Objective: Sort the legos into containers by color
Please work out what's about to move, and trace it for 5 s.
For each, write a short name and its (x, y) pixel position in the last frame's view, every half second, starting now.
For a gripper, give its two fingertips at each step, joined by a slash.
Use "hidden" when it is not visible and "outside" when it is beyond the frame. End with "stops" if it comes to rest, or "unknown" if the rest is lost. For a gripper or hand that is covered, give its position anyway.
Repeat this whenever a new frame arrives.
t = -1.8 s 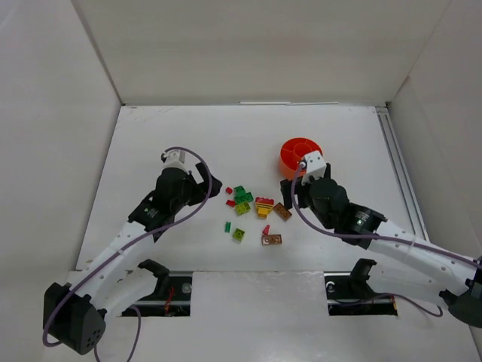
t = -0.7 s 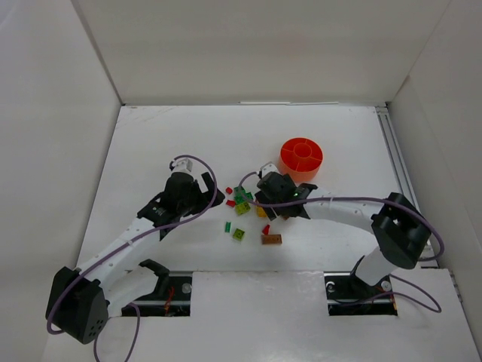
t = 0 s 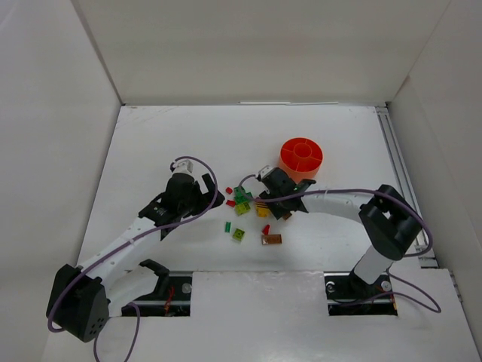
robot's right gripper: (276, 212)/(285, 205) (278, 197)/(284, 193) (297, 141)/(304, 137) (293, 135)/(300, 132) (295, 132)/(303, 129) (295, 141)/(303, 138) (294, 142)/(311, 135) (274, 193)/(291, 180) (273, 248)/(284, 232) (266, 247)/(276, 230) (267, 246)/(271, 239)

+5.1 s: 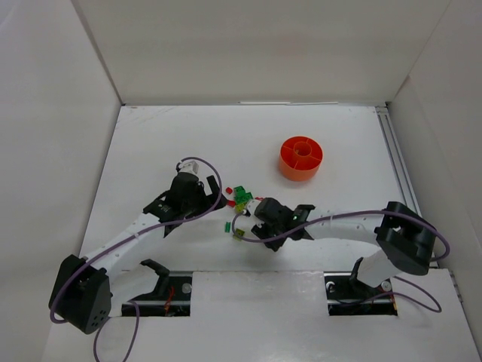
robot's left gripper: (203, 207)/(226, 200) (203, 207)/(226, 200) (207, 200)/(229, 193) (208, 197)/(232, 190) (210, 198)/(233, 191) (210, 197)/(233, 189) (210, 201)/(233, 193) (220, 213)/(240, 209) (228, 229)/(248, 230) (233, 236)/(252, 238) (235, 234)/(249, 236)
robot's right gripper: (267, 245)/(272, 238) (259, 220)/(263, 211) (281, 141)/(288, 135) (291, 138)/(298, 133) (298, 137)/(305, 133) (296, 143)/(302, 138) (296, 142)/(309, 133) (284, 169)/(301, 157) (289, 186)/(308, 176) (293, 191)/(313, 182) (296, 190)/(315, 182)

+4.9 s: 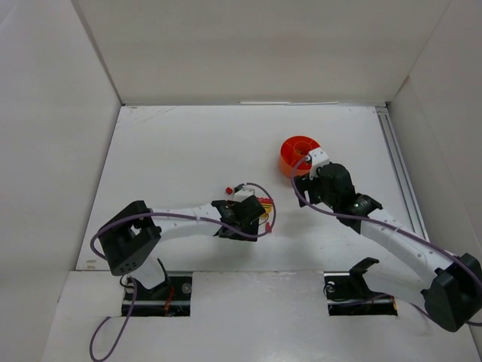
robot's left gripper: (234, 234)/(251, 237) (242, 227)/(250, 228) (278, 154)/(286, 154) (283, 148)/(291, 150) (285, 149)/(296, 152) (268, 159)/(292, 165) (226, 203)/(249, 203) (225, 210)/(247, 212) (229, 207)/(249, 210) (237, 207)/(247, 209) (245, 194)/(253, 195)
robot's right gripper: (296, 191)/(315, 182) (302, 187)/(323, 181) (332, 180)/(357, 181) (327, 183)/(350, 182) (327, 182)/(351, 181) (327, 182)/(351, 181) (326, 183)/(349, 181) (326, 183)/(350, 181) (327, 180)/(351, 179) stops

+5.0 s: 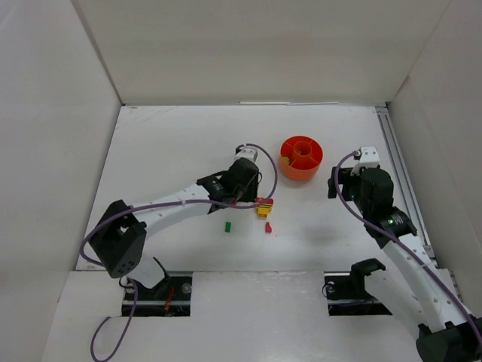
larger lime lego brick: hidden (285, 143) (294, 140) (294, 148) (290, 155) hidden hidden (289, 157) (289, 157) (289, 157) hidden
square green lego brick: hidden (238, 188) (238, 188) (238, 188) (238, 188) (238, 188) (238, 188) (238, 188) hidden hidden (246, 161)
robot's left gripper: (247, 191)/(255, 192) (274, 151)/(282, 152) (285, 144)/(294, 145) (283, 151)/(293, 153) (281, 151)/(298, 153) (241, 162)/(268, 164) (196, 200)/(221, 193) (198, 200)/(222, 193) (199, 201)/(223, 194) stops
robot's right gripper: (329, 180)/(353, 178) (329, 178)/(353, 177) (329, 179)/(353, 178) (329, 179)/(353, 178) (329, 179)/(353, 178) (311, 185)/(332, 176) (248, 194)/(263, 177) (232, 188)/(246, 176) (234, 191)/(243, 183) (235, 191)/(241, 186) (242, 174)/(248, 168)

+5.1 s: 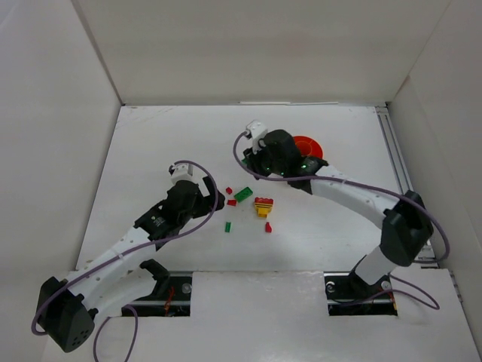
square green lego brick: (246, 161) hidden hidden hidden hidden hidden (308, 163) stops
robot's left gripper: (199, 203)/(223, 196) (201, 203)/(226, 196) (202, 202)/(226, 195) (202, 202)/(226, 196) (202, 202)/(226, 196) (202, 202)/(227, 195) (202, 201)/(227, 195) (203, 200)/(227, 194) (204, 204)/(228, 197) (195, 215)/(217, 204) (188, 204)/(212, 192)
robot's right gripper: (248, 166)/(255, 161) (303, 163)/(312, 160) (302, 165)/(310, 161) (302, 163)/(310, 160) (303, 158)/(311, 154) (302, 161)/(310, 157) (302, 161)/(311, 157) (302, 161)/(313, 155) (279, 168)/(296, 153) (251, 188)/(255, 167) (239, 195)/(237, 175)

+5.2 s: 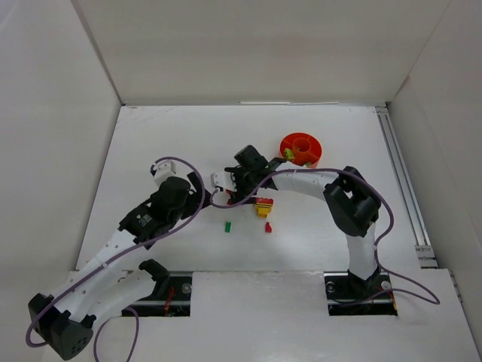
long green lego brick: hidden (247, 199) (247, 199) (247, 199) hidden hidden hidden (267, 162) hidden (307, 152) (307, 150)
robot's left gripper: (185, 206)/(210, 194) (185, 205)/(210, 193) (185, 204)/(209, 191) (168, 201)/(189, 182) (162, 204)/(183, 184) (161, 203)/(182, 183) (161, 203)/(182, 183) (172, 195)/(194, 177) (186, 192)/(209, 177) (189, 193)/(213, 178) (191, 194)/(215, 180)
robot's right gripper: (241, 201)/(237, 182) (245, 203)/(241, 184) (250, 196)/(248, 176) (248, 206)/(244, 187) (248, 203)/(245, 185) (245, 196)/(243, 188) (254, 185)/(254, 178) (279, 156)/(285, 149) (301, 151)/(310, 149) (303, 153)/(311, 152) (303, 149)/(311, 148)

